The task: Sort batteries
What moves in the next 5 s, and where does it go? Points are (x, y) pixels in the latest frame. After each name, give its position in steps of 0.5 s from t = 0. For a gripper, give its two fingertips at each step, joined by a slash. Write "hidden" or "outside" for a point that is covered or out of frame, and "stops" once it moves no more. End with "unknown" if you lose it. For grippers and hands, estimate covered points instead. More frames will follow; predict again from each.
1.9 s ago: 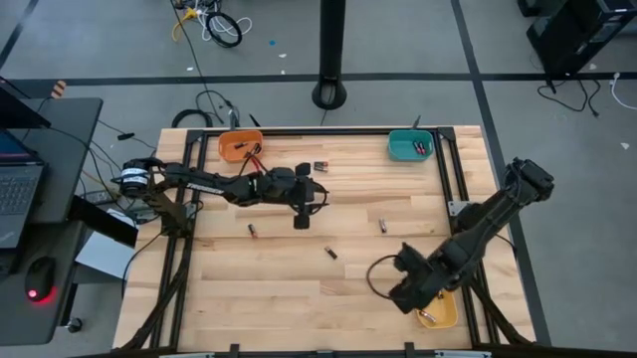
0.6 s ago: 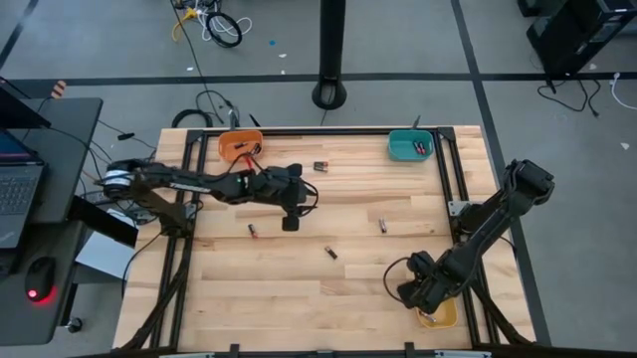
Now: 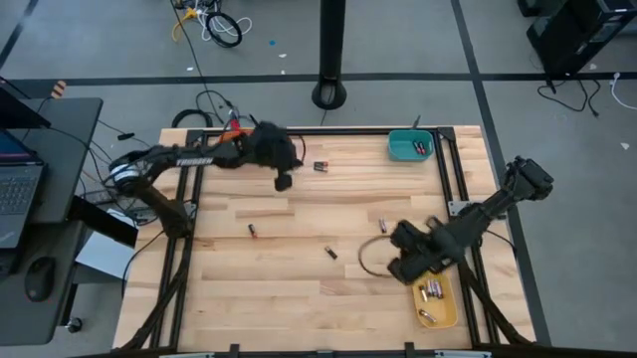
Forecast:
robot's left gripper: (303, 165)/(303, 166) (305, 148)/(305, 148) (310, 142)/(310, 142) (309, 144)/(309, 144) (310, 145)/(310, 145) (311, 147)/(311, 147) (309, 140)/(309, 140) stops
robot's right gripper: (407, 250)/(408, 249) (353, 199)/(353, 198) (334, 161)/(335, 161) (328, 167)/(328, 162) stops

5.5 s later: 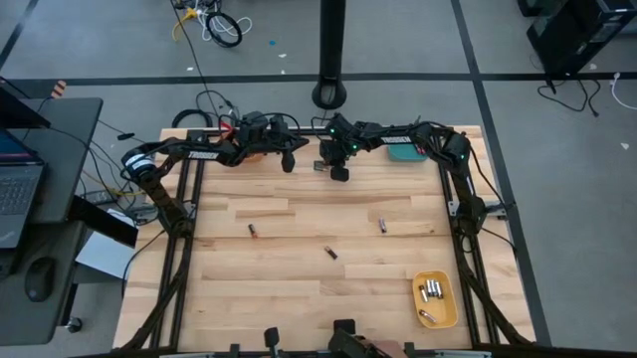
red and black battery: (320, 163) (329, 151) hidden hidden hidden hidden hidden (404, 152) hidden hidden hidden
robot's left gripper: (309, 141)/(309, 141) (309, 141)/(309, 141) (309, 141)/(309, 141) (309, 141)/(309, 141) (309, 141)/(309, 141) (309, 141)/(309, 141) (310, 144)/(310, 144) (311, 150)/(311, 150) stops
robot's right gripper: (325, 166)/(325, 163) (335, 156)/(335, 153) (389, 147)/(391, 145) (406, 156)/(408, 156) (405, 156)/(411, 155) (398, 153)/(400, 152) (357, 199)/(358, 198) (329, 183)/(331, 178) (321, 173)/(323, 166) (326, 178)/(327, 174) (332, 173)/(333, 173)

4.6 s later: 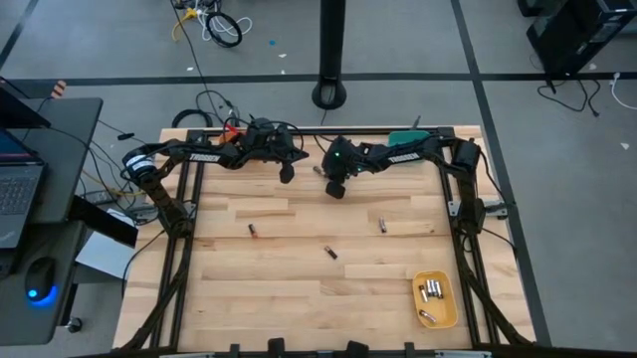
robot's left gripper: (309, 155)/(309, 156) (310, 153)/(310, 154) (309, 156)/(309, 157) (309, 156)/(309, 158) (309, 156)/(309, 158) (310, 166)/(310, 167) (322, 175)/(320, 185) (324, 171)/(323, 184) (326, 175)/(325, 184) stops

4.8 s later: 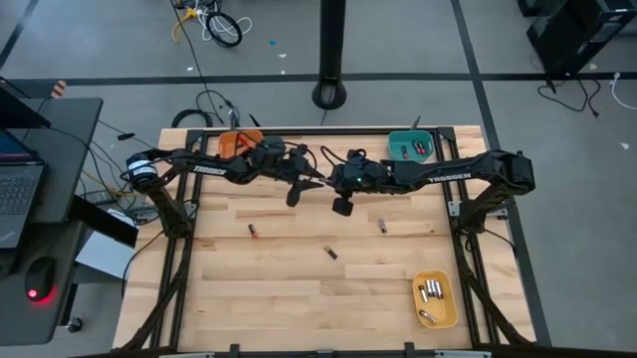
black and copper battery: (324, 181) hidden hidden hidden hidden hidden hidden hidden hidden hidden (249, 145)
robot's left gripper: (325, 180)/(324, 187) (326, 181)/(326, 185) (321, 168)/(321, 171) (275, 141)/(277, 143) (247, 145)/(250, 147) (246, 148)/(248, 149) (245, 144)/(252, 148) (261, 136)/(261, 136) (287, 141)/(287, 142) (280, 159)/(280, 160) (288, 187)/(288, 187)
robot's right gripper: (328, 182)/(329, 178) (327, 182)/(328, 179) (332, 175)/(337, 164) (342, 175)/(348, 164) (343, 176)/(348, 166) (343, 176)/(348, 166) (345, 177)/(350, 167) (373, 208)/(379, 203) (380, 220)/(387, 215) (380, 226)/(387, 221) (383, 227)/(385, 225)

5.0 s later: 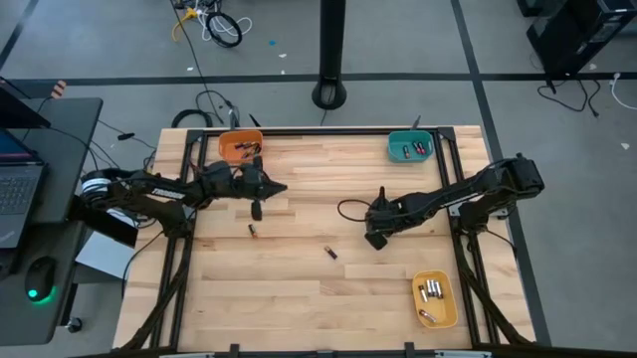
robot's left gripper: (288, 187)/(288, 187) (288, 192)/(288, 192) (289, 188)/(289, 189) (291, 186)/(291, 187) (291, 186)/(291, 186) (291, 202)/(291, 203) (293, 212)/(293, 212) (293, 211)/(293, 211) (293, 212)/(293, 212) (293, 214)/(293, 214) (296, 208)/(296, 209)
robot's right gripper: (383, 227)/(385, 225) (395, 262)/(398, 260) (428, 297)/(432, 296) (426, 291)/(430, 290) (427, 297)/(440, 292) (412, 237)/(413, 236) (353, 238)/(354, 234) (336, 252)/(340, 244) (330, 256)/(334, 247) (332, 257)/(335, 252) (334, 248)/(335, 244)

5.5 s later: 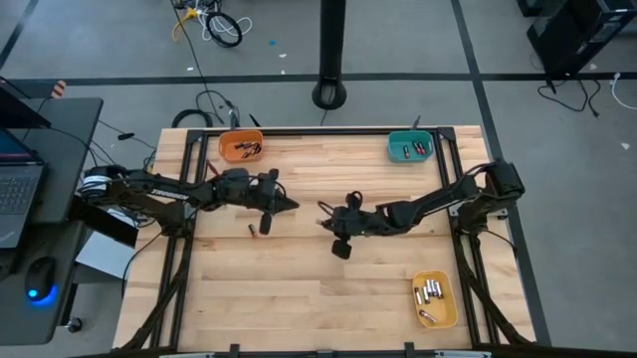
robot's left gripper: (300, 205)/(300, 206) (299, 212)/(298, 220) (304, 213)/(304, 225) (316, 222)/(315, 234) (317, 224)/(317, 230) (317, 227)/(316, 231) (318, 224)/(317, 234) stops

